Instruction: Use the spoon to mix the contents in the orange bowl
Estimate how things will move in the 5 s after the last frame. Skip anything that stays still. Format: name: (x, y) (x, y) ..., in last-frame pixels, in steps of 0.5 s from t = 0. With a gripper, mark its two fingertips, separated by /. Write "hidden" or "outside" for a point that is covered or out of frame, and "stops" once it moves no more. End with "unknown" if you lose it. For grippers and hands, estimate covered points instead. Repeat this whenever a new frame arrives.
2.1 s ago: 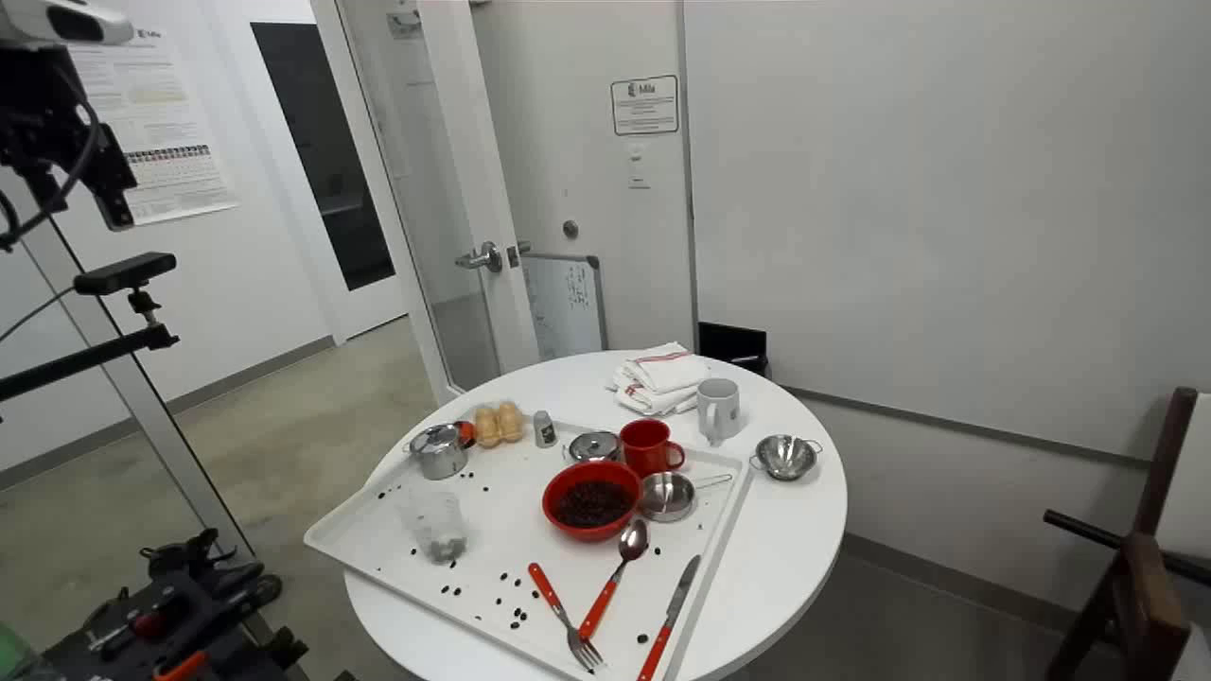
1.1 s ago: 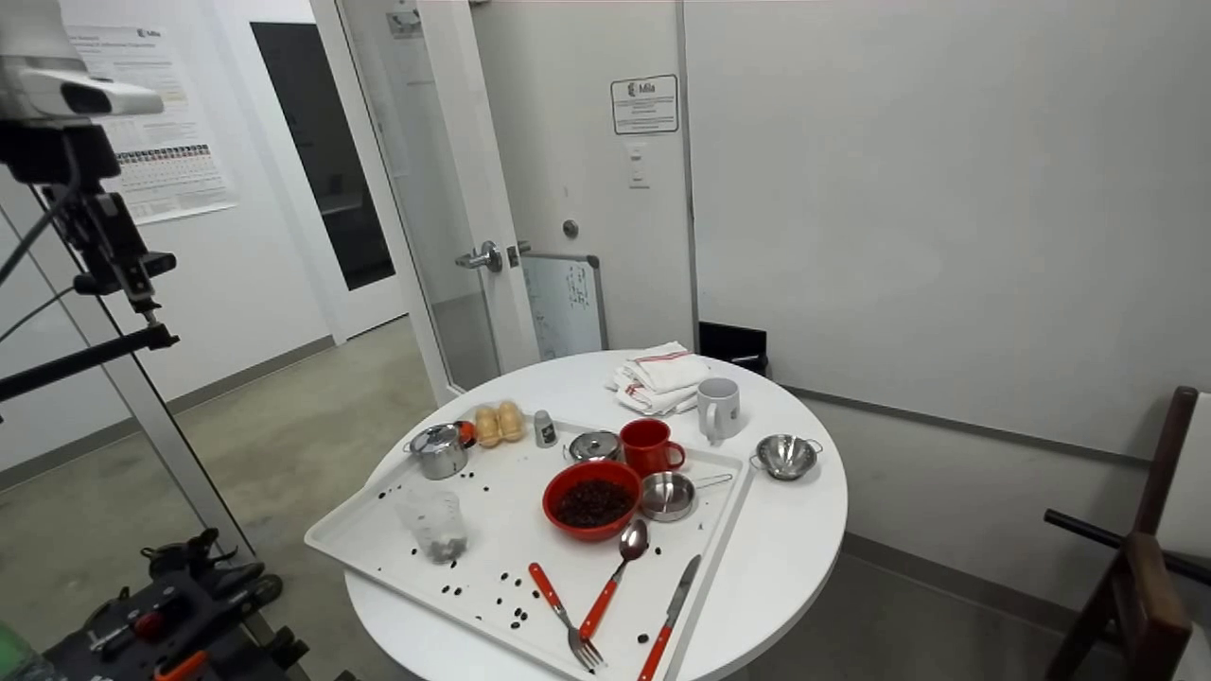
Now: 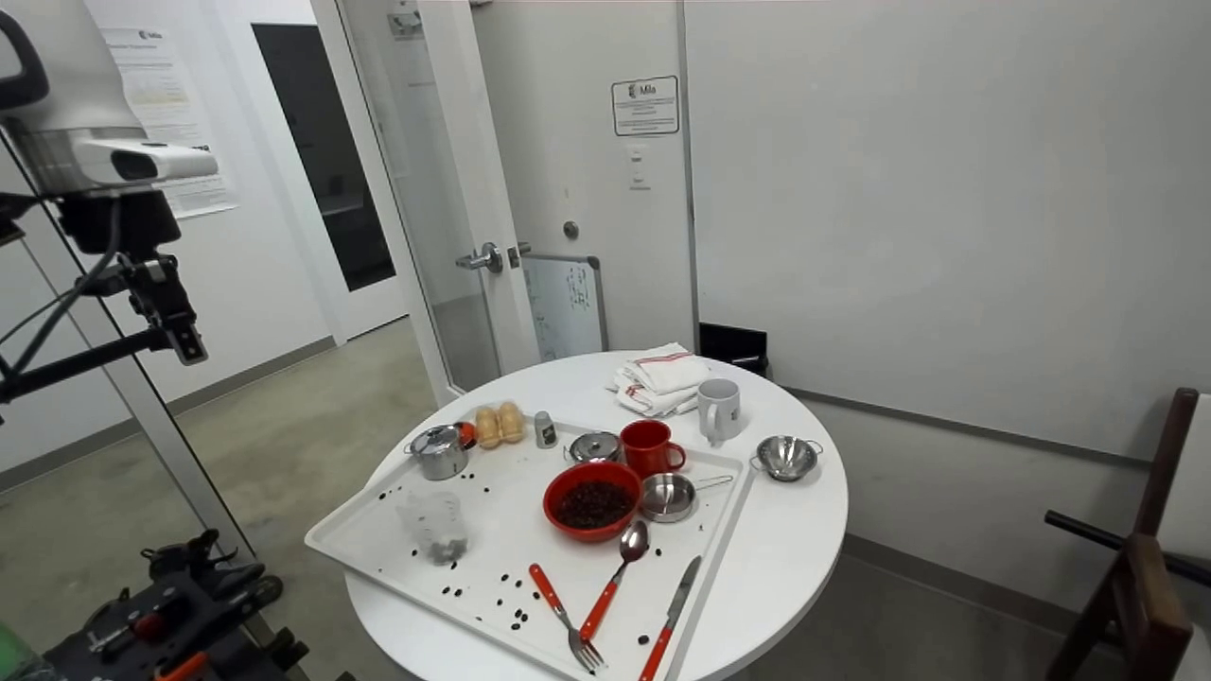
gripper: (200, 359)/(183, 345) (316, 330)/(296, 314) (358, 390)/(335, 372) (416, 439)/(397, 425) (434, 454)/(421, 437) (456, 469)/(442, 452) (522, 514)/(487, 500) (551, 564)/(508, 546) (563, 601)/(513, 580) (590, 613)/(536, 591) (615, 578)/(562, 562)

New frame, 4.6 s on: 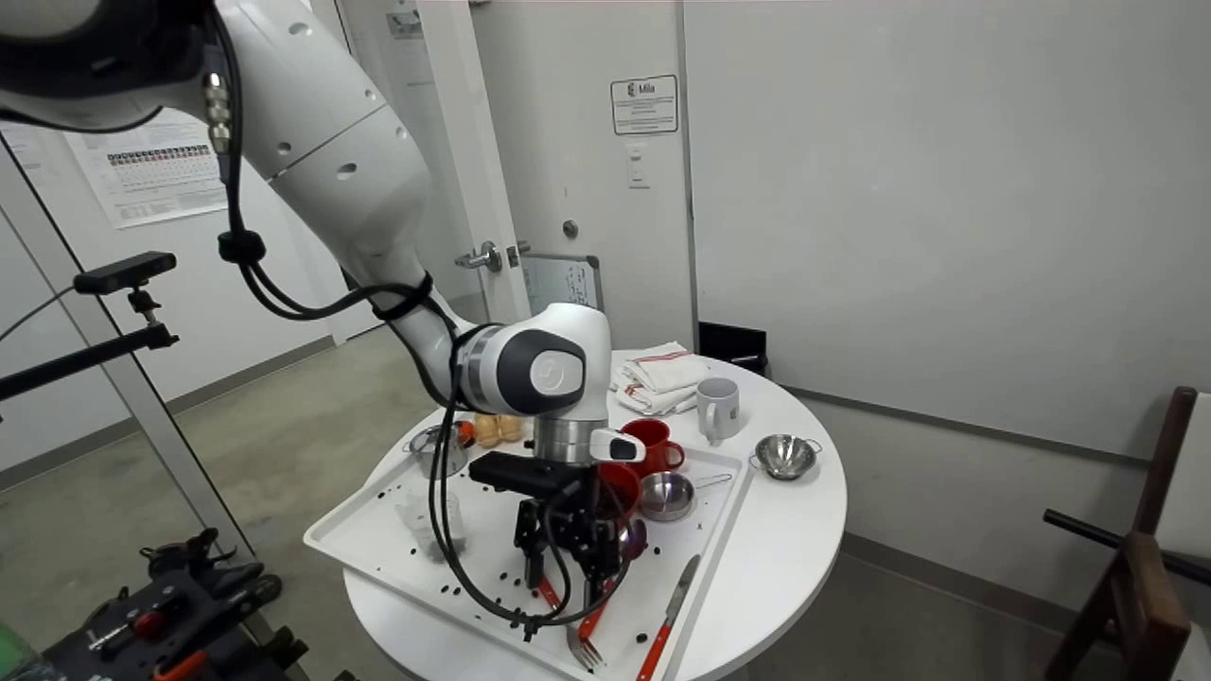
gripper: (594, 611)/(540, 590) (618, 569)/(565, 553) (605, 581)/(559, 563) (602, 628)/(558, 605) (627, 647)/(583, 627) (635, 639)/(591, 622) (642, 631)/(590, 614) (628, 634)/(573, 615) (601, 639)/(569, 626) (584, 631)/(573, 626) (592, 620)/(580, 615)

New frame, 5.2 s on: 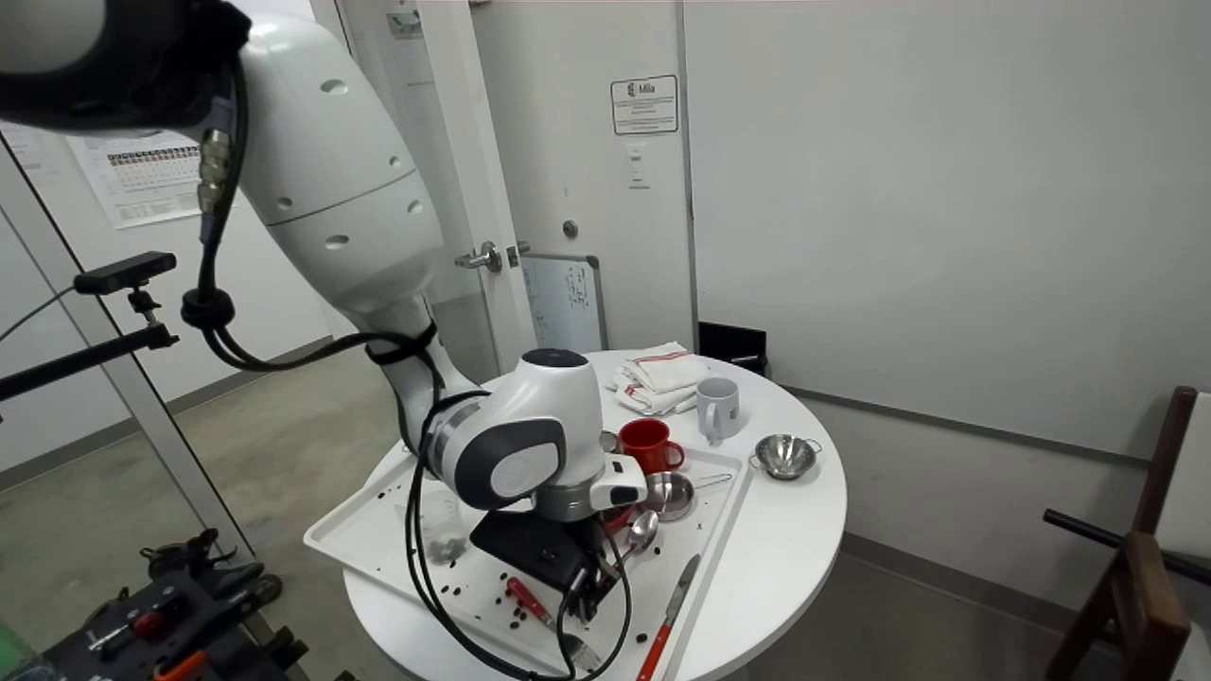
spoon with orange handle: (621, 562) (626, 535) (625, 507) (591, 480) (566, 477) (589, 480) (605, 482) (589, 492) (587, 486) (590, 476) (594, 467)
gripper: (589, 617)/(578, 611) (594, 573)/(584, 567) (578, 538)/(568, 535) (552, 496)/(541, 497) (540, 472)/(529, 476) (573, 465)/(561, 471) (596, 451)/(584, 459) (582, 462)/(570, 469) (564, 459)/(553, 466) (567, 438)/(556, 445) (579, 431)/(567, 437)

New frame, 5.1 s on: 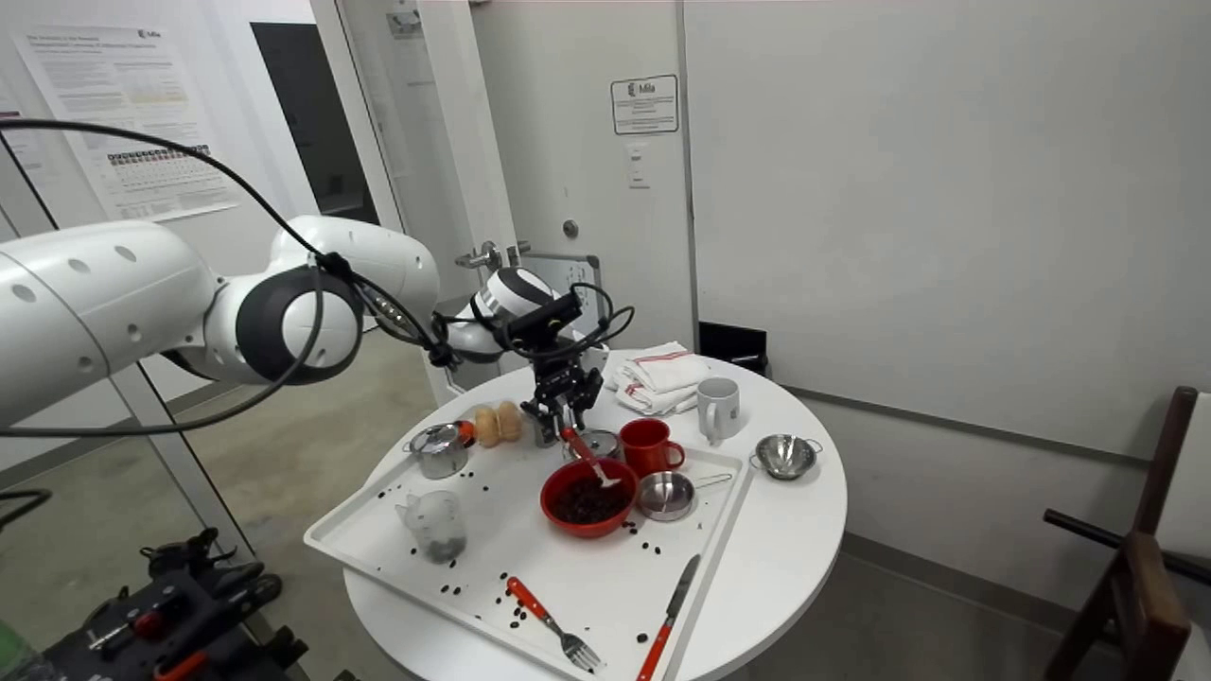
spoon with orange handle: (594, 465) (591, 486) (587, 506) (576, 508) (562, 500) (579, 493) (605, 499) (608, 501) (593, 492) (590, 497) (601, 514)
orange bowl of beans: (588, 498) (591, 506) (594, 513) (594, 515) (591, 512) (590, 511) (597, 515) stops
gripper: (578, 432)/(566, 438) (562, 445)/(550, 451) (575, 478)/(563, 484) (570, 484)/(557, 489) (544, 469)/(532, 475) (559, 463)/(547, 470) (602, 476)/(589, 481) (601, 482)/(589, 487) (581, 466)/(569, 471) (577, 471)/(566, 476) (593, 497)/(580, 502)

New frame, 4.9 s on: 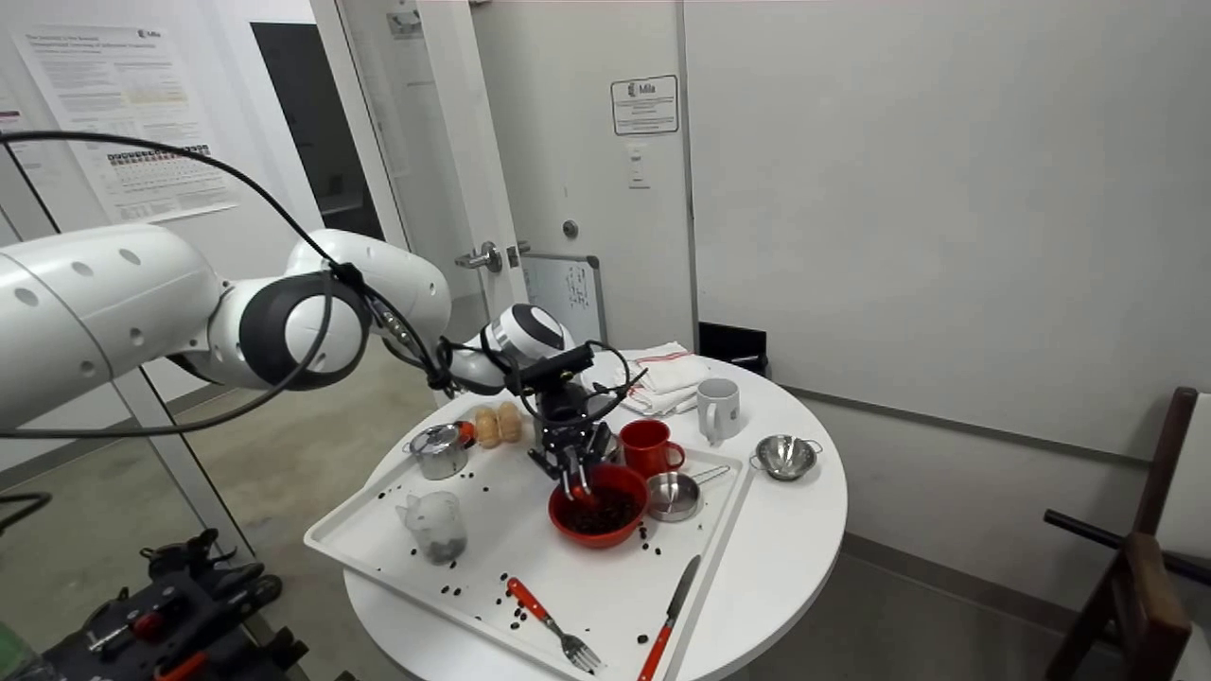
spoon with orange handle: (596, 509) (616, 527) (631, 542) (618, 538) (604, 529) (597, 510) (611, 492) (606, 507) (588, 541) (571, 531) (554, 520)
orange bowl of beans: (598, 507) (614, 522) (628, 535) (620, 530) (611, 524) (602, 517) (602, 516) (602, 517) (605, 522) stops
gripper: (588, 489)/(576, 494) (611, 515)/(598, 519) (624, 533)/(611, 538) (614, 540)/(600, 544) (585, 514)/(573, 518) (582, 498)/(569, 502) (596, 484)/(584, 488) (585, 501)/(573, 505) (565, 535)/(553, 539) (551, 532)/(538, 536) (534, 503)/(522, 508)

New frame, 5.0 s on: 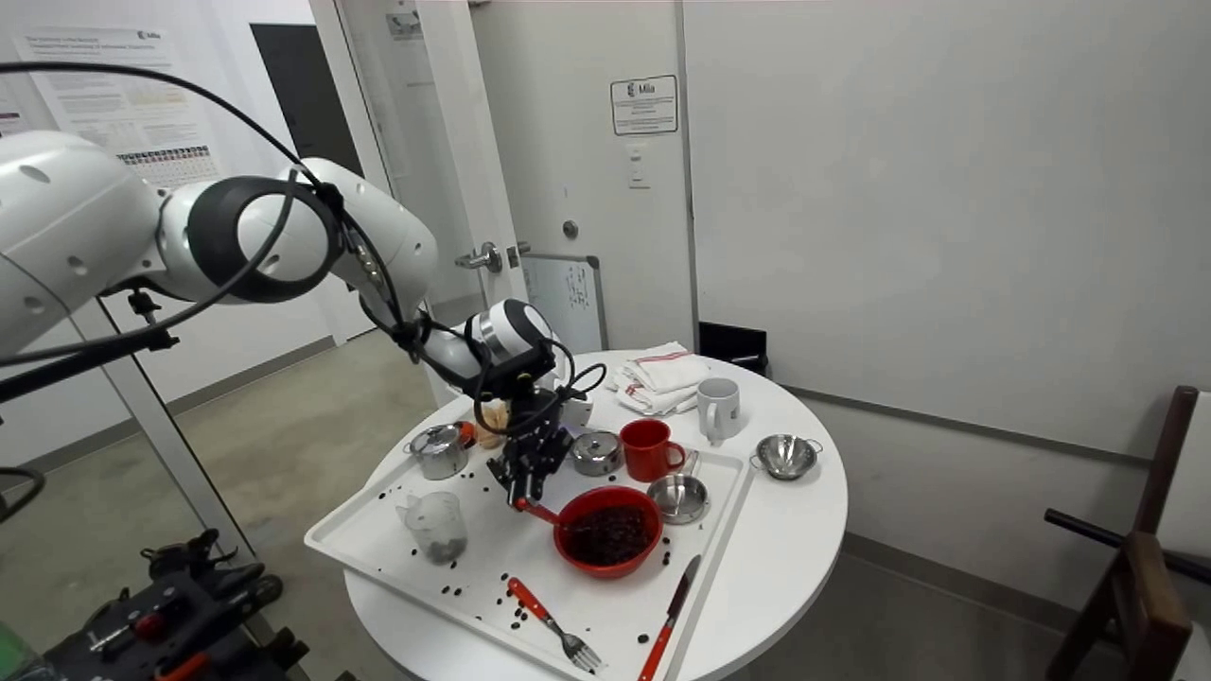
spoon with orange handle: (554, 520) (574, 511) (579, 486) (577, 491) (576, 515) (578, 522) (581, 522) (594, 525) (618, 535) (609, 539) (599, 526)
gripper: (534, 503)/(522, 508) (556, 493)/(544, 499) (560, 468)/(548, 473) (555, 467)/(543, 473) (552, 487)/(539, 493) (560, 509)/(547, 514) (565, 521)/(552, 525) (582, 504)/(569, 509) (610, 524)/(597, 529) (598, 531)/(585, 535) (584, 509)/(571, 514)

